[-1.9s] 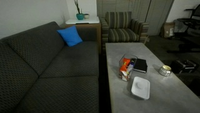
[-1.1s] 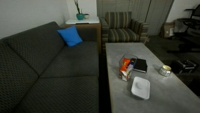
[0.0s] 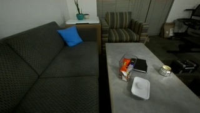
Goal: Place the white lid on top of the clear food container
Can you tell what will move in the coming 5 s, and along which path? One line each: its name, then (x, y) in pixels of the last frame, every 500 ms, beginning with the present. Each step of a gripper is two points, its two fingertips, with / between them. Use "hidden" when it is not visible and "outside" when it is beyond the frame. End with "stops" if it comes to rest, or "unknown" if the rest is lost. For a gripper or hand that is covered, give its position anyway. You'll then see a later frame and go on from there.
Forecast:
gripper: outside outside outside outside outside outside/(196, 27) (170, 44)/(166, 49) (169, 42)/(165, 47) (155, 58)/(152, 64) (146, 76)/(144, 83) (146, 74)/(144, 82)

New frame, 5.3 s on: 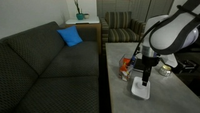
gripper: (147, 77)/(145, 85) (142, 80)/(140, 89) (141, 81)/(138, 89) (138, 82)/(136, 88) (136, 82)/(135, 86) (139, 80)/(136, 85) (141, 77)/(137, 85) (145, 82)/(141, 90) (149, 86)/(145, 94) (148, 83)/(143, 91) (145, 83)/(140, 91)

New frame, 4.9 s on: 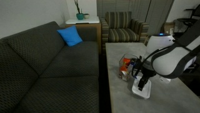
white lid: (142, 88) (140, 87) (140, 86) (143, 76) (147, 66) (146, 54) (138, 46) (129, 48) (127, 56) (124, 58) (123, 58)
gripper: (146, 83)/(141, 90) (143, 82)/(139, 88) (142, 82)/(139, 86) (147, 76)/(143, 80) (151, 64)/(147, 68) (150, 51)/(146, 54) (141, 41)/(138, 44) (130, 45)/(128, 48) (129, 53)/(126, 56) (126, 55)/(124, 58) (125, 56)/(122, 58)

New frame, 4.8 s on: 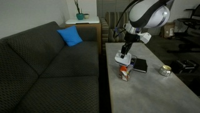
white lid: (123, 58) (123, 58) (125, 58) (126, 58) (129, 60) (131, 61) (133, 62) stops
clear food container with snacks: (127, 67) (127, 67) (127, 67) (127, 68) (129, 69) (130, 70) (131, 70) stops
gripper: (125, 56)/(123, 58) (125, 56)/(123, 58) (126, 55)/(124, 58) (128, 55)/(126, 58) (131, 56)/(128, 58) (134, 59)/(131, 61) (136, 59)/(133, 62) (136, 59)/(133, 62) (135, 55)/(130, 60) (133, 53)/(128, 58) (132, 56)/(130, 58)

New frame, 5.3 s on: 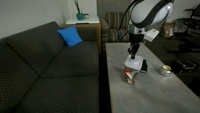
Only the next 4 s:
gripper: (133, 59)/(133, 59) (136, 60)/(135, 60) (135, 61)/(135, 61) (135, 62)/(135, 62) (135, 62)/(135, 62) (135, 62)/(135, 62) (135, 59)/(135, 60) (137, 56)/(134, 59) (139, 53)/(134, 60)

